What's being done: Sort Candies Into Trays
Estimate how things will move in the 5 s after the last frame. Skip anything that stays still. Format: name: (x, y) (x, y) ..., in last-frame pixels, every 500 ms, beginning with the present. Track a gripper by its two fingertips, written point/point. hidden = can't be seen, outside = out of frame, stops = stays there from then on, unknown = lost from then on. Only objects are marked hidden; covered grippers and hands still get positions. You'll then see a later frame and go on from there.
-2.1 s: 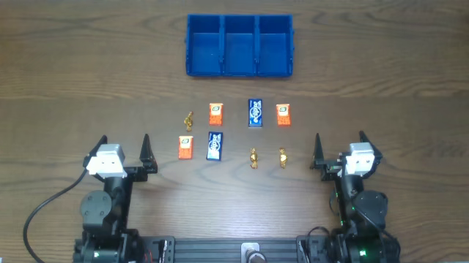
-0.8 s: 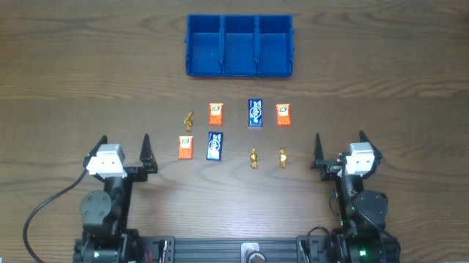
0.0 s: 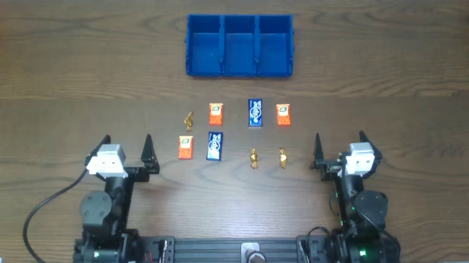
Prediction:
orange Tic Tac box: (185, 147) (185, 147) (185, 147) (185, 147) hidden hidden (205, 41) (208, 56) stops
robot's left gripper: (113, 130)/(153, 133) (153, 115)/(188, 122) (172, 144)/(203, 143) (180, 144)/(203, 143) (188, 141)/(198, 140) (188, 28)/(201, 26) (204, 28)/(215, 28) (196, 25)/(224, 25) (220, 97)/(245, 100) (214, 116)/(238, 115) (219, 114)/(229, 113)

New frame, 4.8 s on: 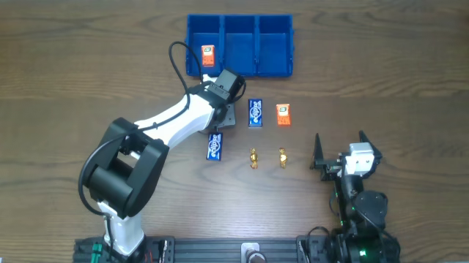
orange Tic Tac box: (283, 114) (283, 114) (283, 114) (283, 114) (283, 114) (283, 114) hidden hidden hidden hidden (210, 56)
robot's left gripper: (217, 114)/(232, 114) (217, 101)/(228, 100) (205, 17)/(217, 17) (199, 33)/(218, 33) (251, 44)/(281, 46) (285, 106)/(312, 108) (280, 116)/(305, 116) (285, 116)/(295, 116) (251, 34)/(264, 32) (205, 31)/(217, 30) (199, 36)/(223, 35)

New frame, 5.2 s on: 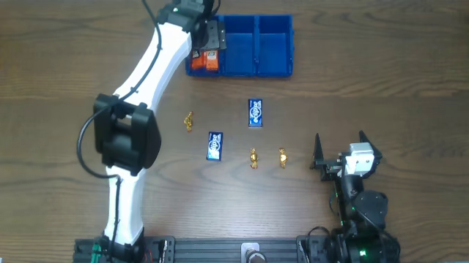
robot's left gripper: (193, 35)/(224, 34) (108, 33)/(153, 27) (94, 117)/(138, 118) (112, 130)/(150, 131) stops
robot's right gripper: (318, 135)/(359, 131) (318, 135)/(359, 131) (318, 134)/(359, 131) (318, 134)/(359, 131) (318, 134)/(359, 131) (318, 134)/(359, 131) (319, 127)/(360, 125) (271, 103)/(307, 102) (204, 132)/(238, 127) (196, 148)/(228, 146) (206, 147)/(223, 147)

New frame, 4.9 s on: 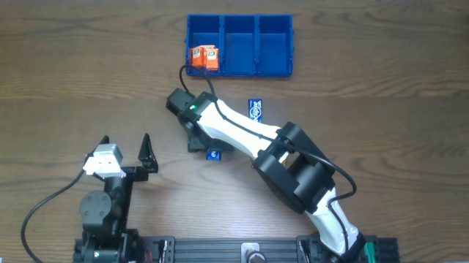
blue Eclipse mint tin: (215, 146) (214, 145) hidden hidden hidden hidden (235, 58) hidden hidden hidden (235, 58)
robot's right gripper: (202, 147)/(226, 147) (210, 146)/(220, 146) (221, 22)/(234, 23) (236, 28)/(246, 28) (232, 34)/(243, 34) (226, 41)/(250, 40) (241, 76)/(274, 78) (244, 117)/(273, 118) (252, 118)/(262, 119) (246, 82)/(257, 82) (234, 39)/(245, 39)

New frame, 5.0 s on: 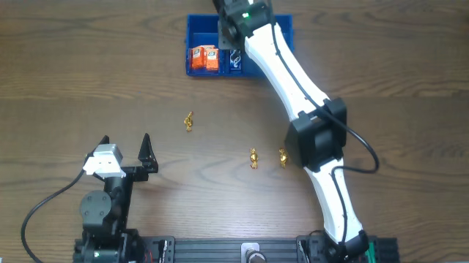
robot's right gripper: (234, 39)/(245, 39) (238, 42)/(249, 42) (224, 42)/(249, 43) (178, 92)/(204, 87) (182, 124)/(204, 120) (180, 122)/(200, 120) (182, 124)/(198, 123) (187, 123)/(195, 123) (193, 120)/(198, 119) (270, 24)/(275, 25) (273, 38)/(279, 39)

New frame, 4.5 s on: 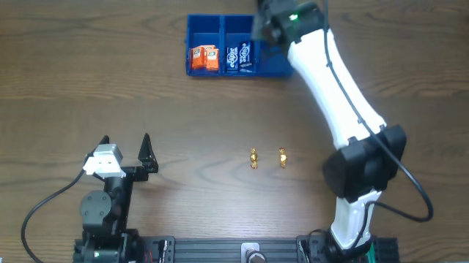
gold-wrapped candy: (254, 158) (254, 158) (254, 158) (254, 158) hidden hidden hidden hidden hidden hidden (265, 49)
robot's right gripper: (270, 24)/(275, 25) (273, 38)/(279, 39) (264, 54)/(285, 55) (243, 130)/(268, 130) (247, 155)/(266, 156) (251, 158)/(259, 158) (254, 153)/(258, 153) (275, 43)/(281, 44) (266, 42)/(276, 41) (266, 39)/(295, 39) (265, 145)/(294, 146)

